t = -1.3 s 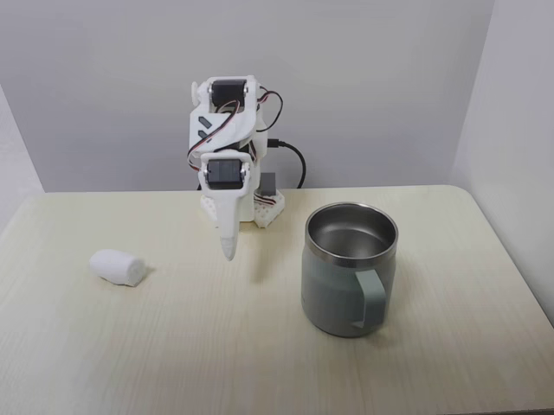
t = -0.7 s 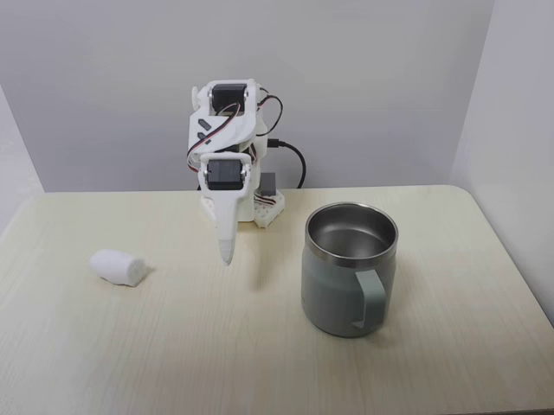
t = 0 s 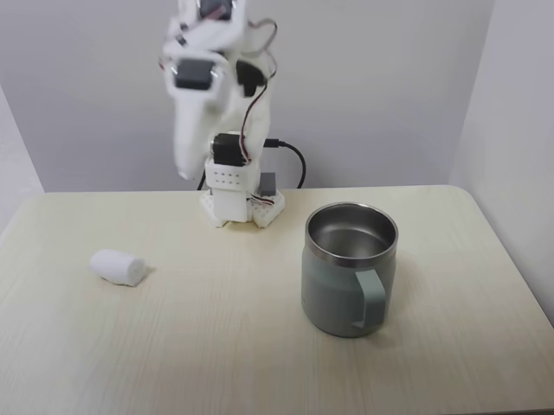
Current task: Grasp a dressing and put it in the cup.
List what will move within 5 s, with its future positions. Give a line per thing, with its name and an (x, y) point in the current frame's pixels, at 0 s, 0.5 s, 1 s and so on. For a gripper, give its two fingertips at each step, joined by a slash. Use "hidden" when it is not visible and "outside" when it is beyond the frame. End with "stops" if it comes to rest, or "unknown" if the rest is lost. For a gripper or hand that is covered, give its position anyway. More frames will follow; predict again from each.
white gauze roll: (118, 267) (118, 267) (118, 267) (119, 265) (116, 235) (126, 163) (244, 172) (360, 203) (360, 225) (360, 248) (360, 261)
white robot gripper: (186, 178)/(190, 174) (155, 227)/(167, 209) (124, 275)/(144, 244) (117, 289)/(130, 264) (115, 253)/(125, 237) (122, 183)/(130, 172) (251, 188)/(243, 178) (380, 207)/(353, 198) (382, 204)/(346, 198) (385, 201)/(338, 198) (386, 199)/(334, 198)

